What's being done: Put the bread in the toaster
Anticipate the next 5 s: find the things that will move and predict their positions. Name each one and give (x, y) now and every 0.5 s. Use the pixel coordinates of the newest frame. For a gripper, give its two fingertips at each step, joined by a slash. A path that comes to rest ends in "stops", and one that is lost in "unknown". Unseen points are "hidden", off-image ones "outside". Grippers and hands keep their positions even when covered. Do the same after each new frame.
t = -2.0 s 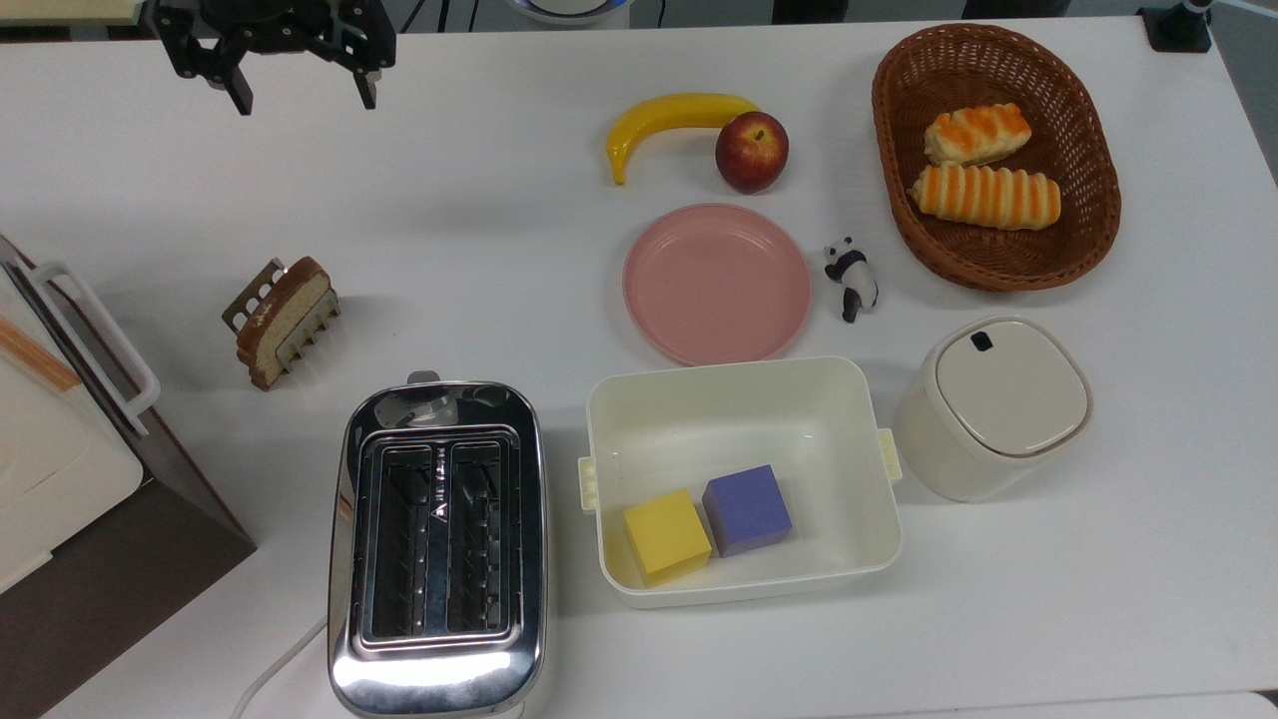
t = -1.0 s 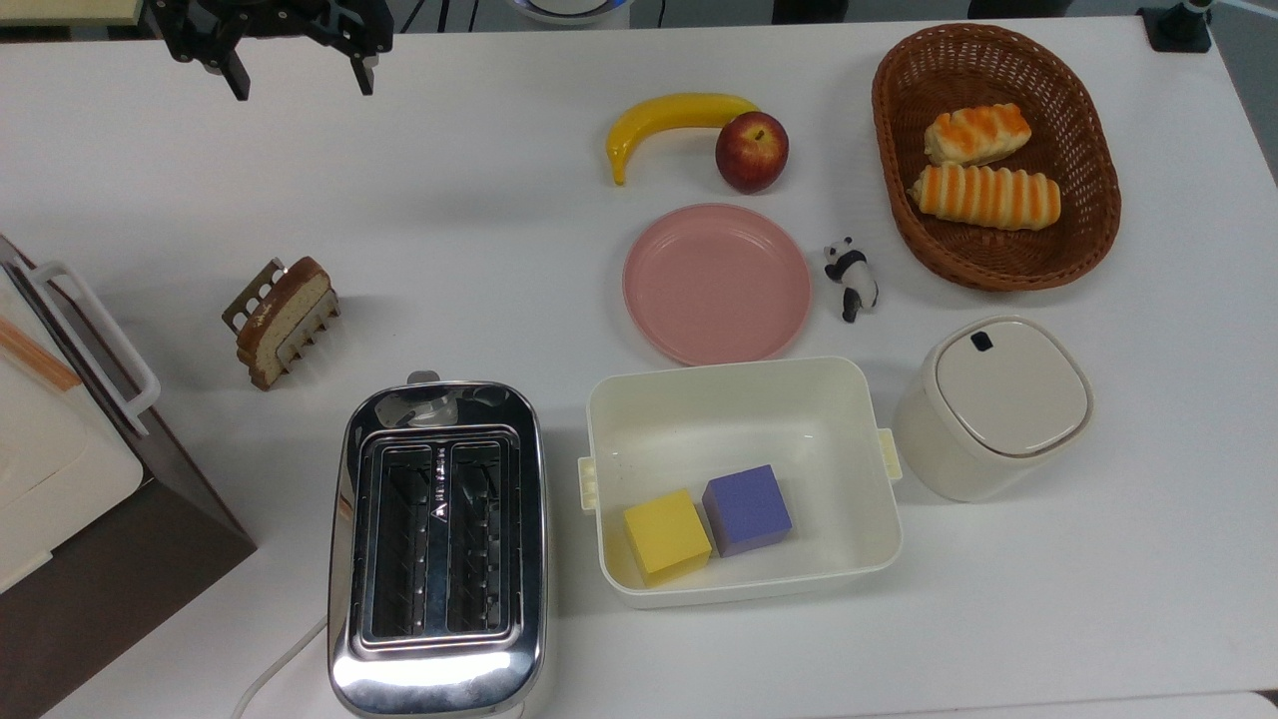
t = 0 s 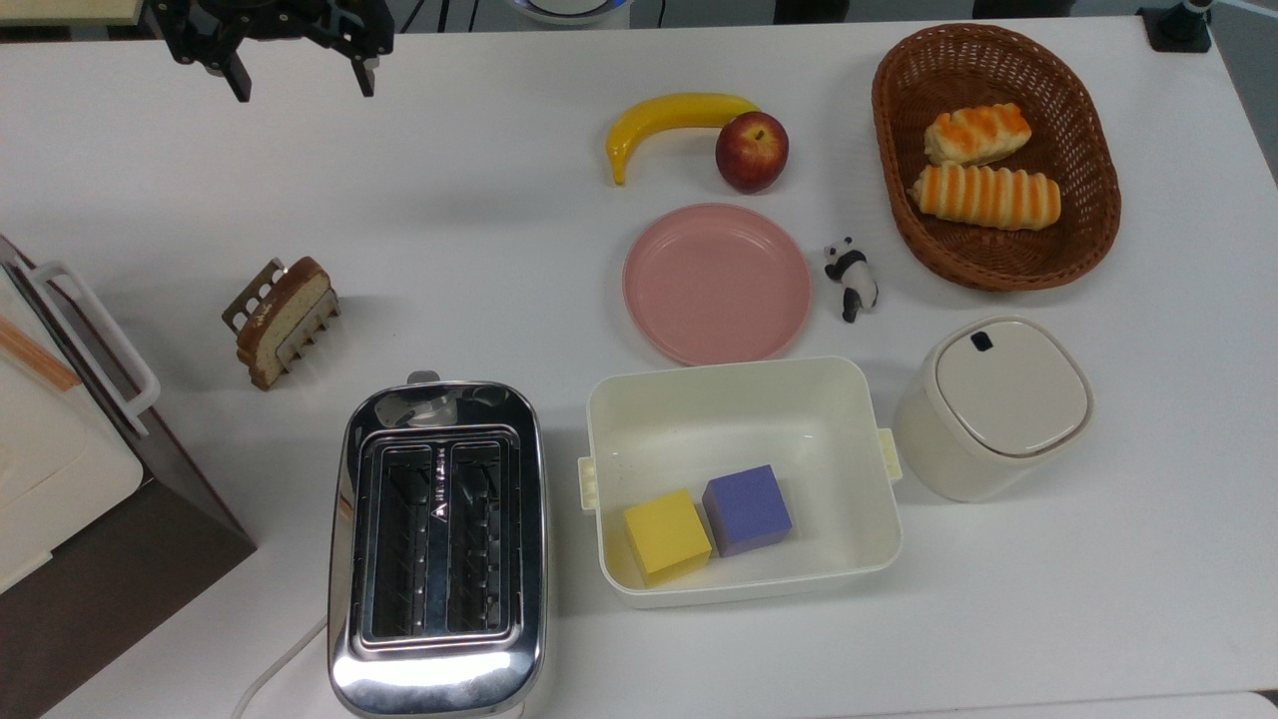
slice of bread: (288, 322) (288, 322) (288, 322) (288, 322) (288, 322) (288, 322) (273, 323) (252, 311) (212, 332) (238, 404) (330, 474)
gripper: (251, 94)/(366, 89) (247, 92)/(360, 94) (206, 153)/(302, 182) (195, 226)/(276, 270) (225, 257)/(302, 298) (257, 284)/(301, 307) (273, 295)/(280, 299) (240, 272)/(248, 276) (189, 261)/(197, 265) (223, 326)/(233, 329) (350, 408)/(360, 409)

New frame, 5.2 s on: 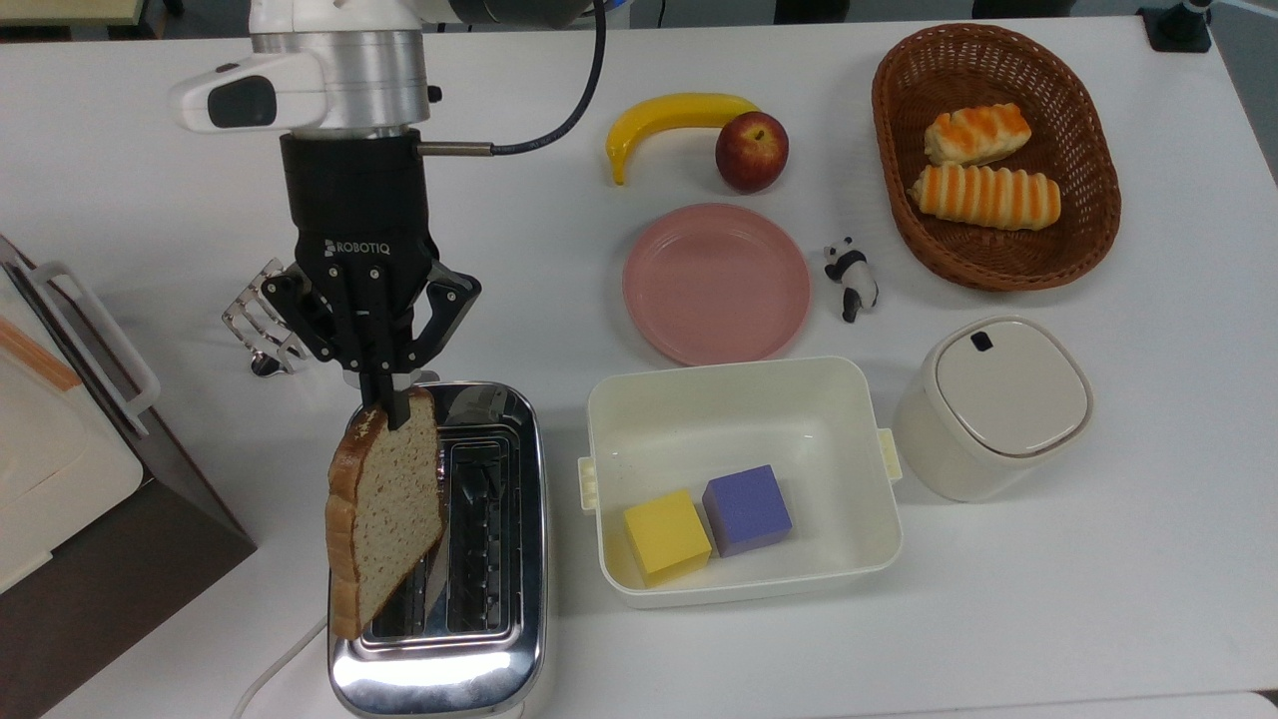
slice of bread: (383, 505) (382, 491) (376, 463) (361, 459) (358, 464) (372, 499) (384, 537) stops
gripper: (382, 425)/(393, 426) (375, 418)/(386, 419) (384, 375)/(395, 376) (364, 383)/(375, 383) (328, 382)/(338, 383) (331, 386)/(379, 387) (336, 389)/(408, 390) (282, 279)/(390, 280) (240, 130)/(360, 124) (252, 112)/(370, 111) (294, 121)/(411, 125)

